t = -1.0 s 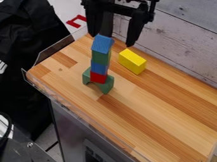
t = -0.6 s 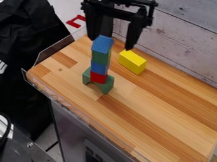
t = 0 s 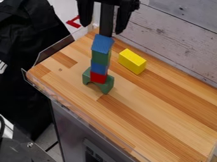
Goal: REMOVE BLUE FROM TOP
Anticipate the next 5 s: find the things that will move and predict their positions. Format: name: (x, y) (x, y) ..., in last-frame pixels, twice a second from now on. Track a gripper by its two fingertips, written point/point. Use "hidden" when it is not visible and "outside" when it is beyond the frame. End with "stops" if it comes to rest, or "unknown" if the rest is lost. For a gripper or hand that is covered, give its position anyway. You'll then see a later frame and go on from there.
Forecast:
blue triangular block: (102, 44) (102, 44) (102, 44) (102, 44) (99, 43) (99, 28) (131, 37) (146, 62) (161, 87) (172, 109) (169, 117)
black robot gripper: (85, 26)/(117, 34) (86, 32)/(117, 39) (83, 38)/(113, 45) (82, 43)/(111, 49) (86, 46)/(107, 50) (86, 31)/(109, 35) (116, 39)/(140, 46) (131, 63)/(154, 72) (147, 88)/(168, 98) (159, 109)/(178, 121) (156, 117)/(175, 128)

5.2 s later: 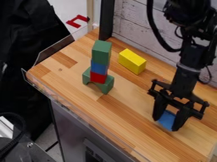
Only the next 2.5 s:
blue triangular block: (168, 121) (167, 123) (167, 125) stops
black robot gripper: (155, 120)/(174, 131) (155, 119)/(177, 131) (150, 98)/(181, 112) (142, 65)/(177, 75) (133, 56)/(168, 69) (128, 56)/(162, 69)

